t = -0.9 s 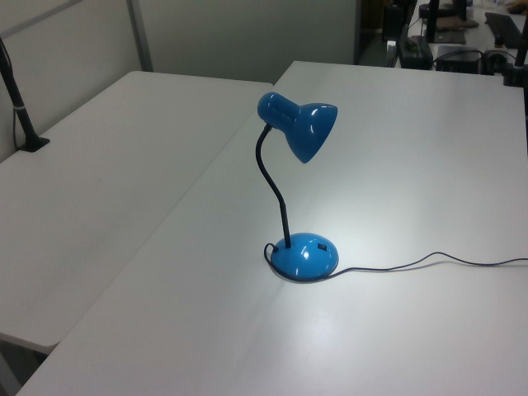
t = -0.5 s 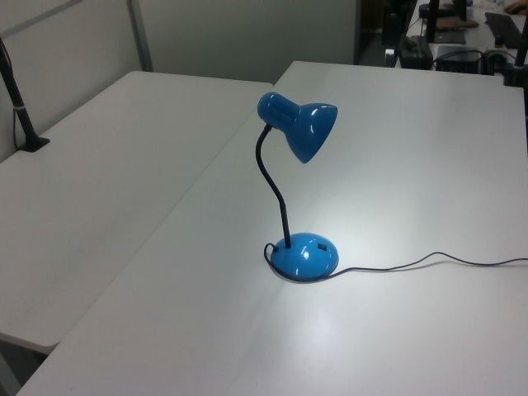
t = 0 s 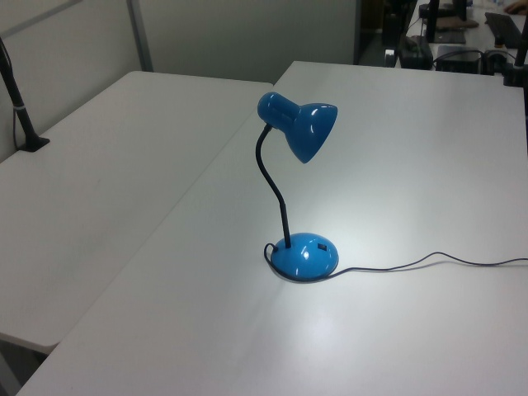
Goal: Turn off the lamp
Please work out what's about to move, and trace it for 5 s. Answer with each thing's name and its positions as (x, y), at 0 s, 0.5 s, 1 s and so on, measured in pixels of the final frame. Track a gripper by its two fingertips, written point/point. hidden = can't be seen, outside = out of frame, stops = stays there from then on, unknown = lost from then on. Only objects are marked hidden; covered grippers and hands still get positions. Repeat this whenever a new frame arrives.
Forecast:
gripper: (398, 50)/(390, 66) (403, 42)/(398, 58) (406, 61)/(409, 74) (384, 120)/(384, 121) (370, 176)/(370, 176) (356, 215)/(356, 216) (345, 230)/(345, 230) (334, 236)/(334, 236) (328, 244)/(328, 244) (322, 239)/(322, 239) (322, 240)/(322, 240)

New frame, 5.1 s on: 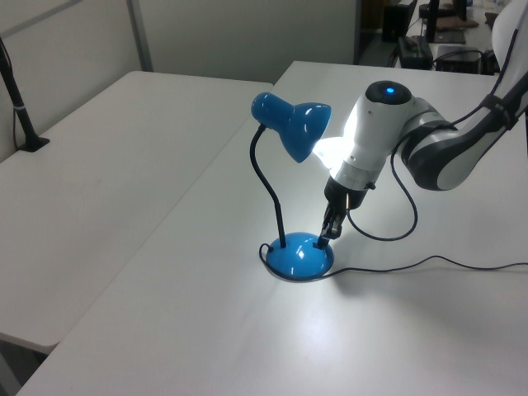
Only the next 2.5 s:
gripper: (322, 242)/(322, 242) (324, 249)/(324, 249) (329, 250)/(329, 251) (374, 231)/(374, 236) (407, 134)/(398, 162) (408, 44)/(391, 61)

